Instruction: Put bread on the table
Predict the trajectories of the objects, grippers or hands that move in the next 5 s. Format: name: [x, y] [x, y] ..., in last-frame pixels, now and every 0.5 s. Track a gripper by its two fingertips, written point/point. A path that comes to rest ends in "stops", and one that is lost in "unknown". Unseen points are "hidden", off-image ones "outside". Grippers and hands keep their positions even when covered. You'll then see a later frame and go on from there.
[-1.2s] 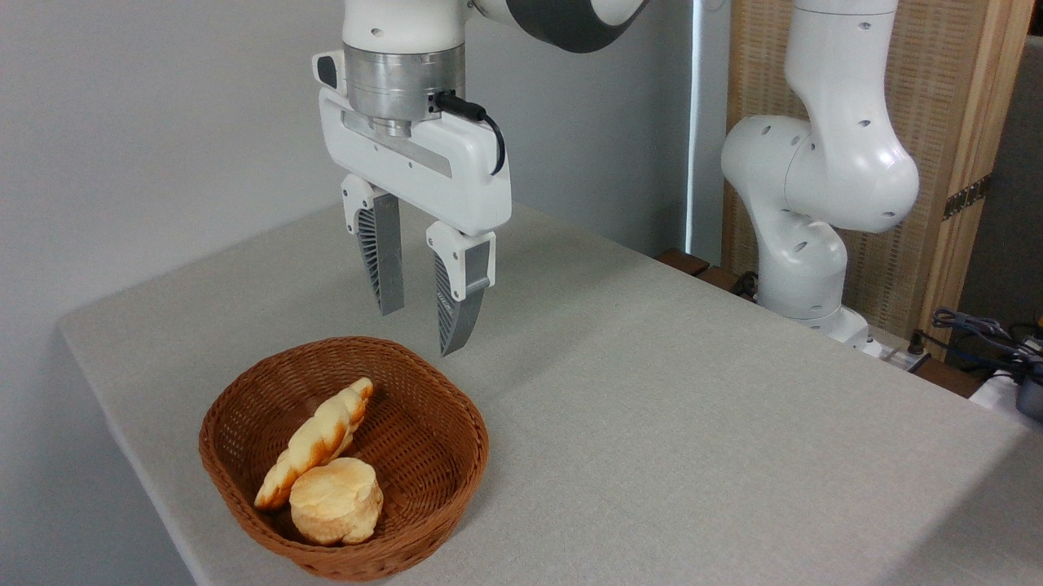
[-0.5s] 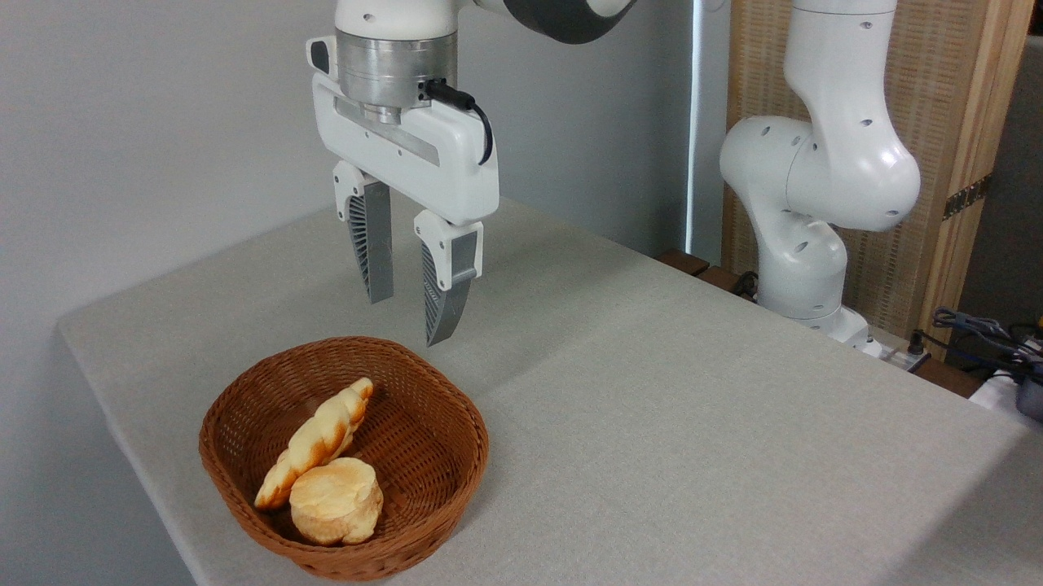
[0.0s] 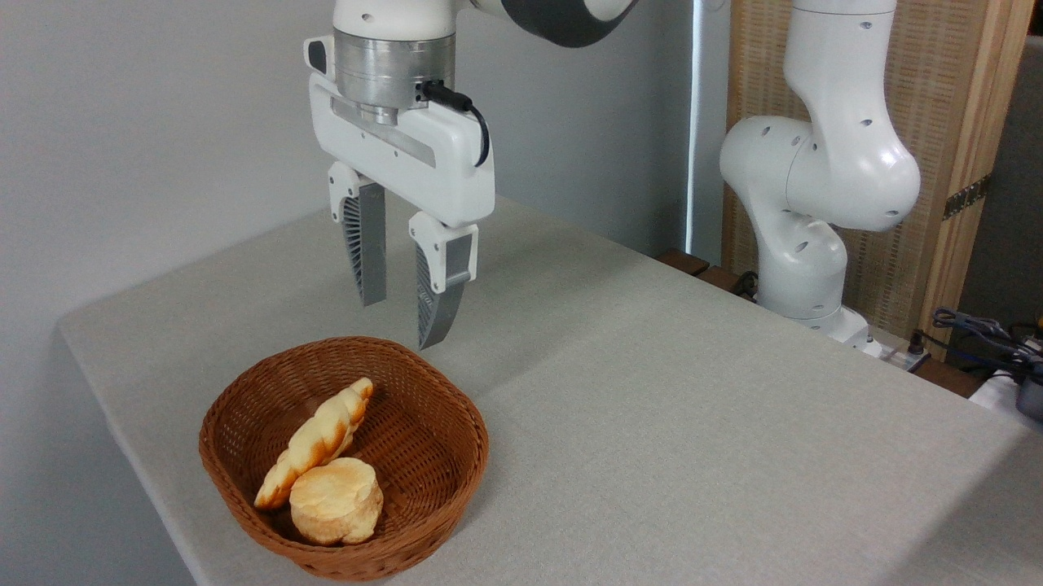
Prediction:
long twisted bread: [316, 443] [316, 443] [316, 443] [313, 442] [307, 434] [320, 400] [351, 362] [452, 310] [467, 315] [452, 331] [443, 330]
robot gripper: [372, 303]/[427, 347] [337, 348]/[386, 396] [311, 386]/[355, 437] [303, 396]/[344, 446] [300, 393]/[334, 433] [318, 362]/[343, 389] [352, 327]/[369, 345] [448, 280]/[465, 293] [461, 289]/[477, 303] [440, 298]/[466, 323] [406, 288]/[450, 327]

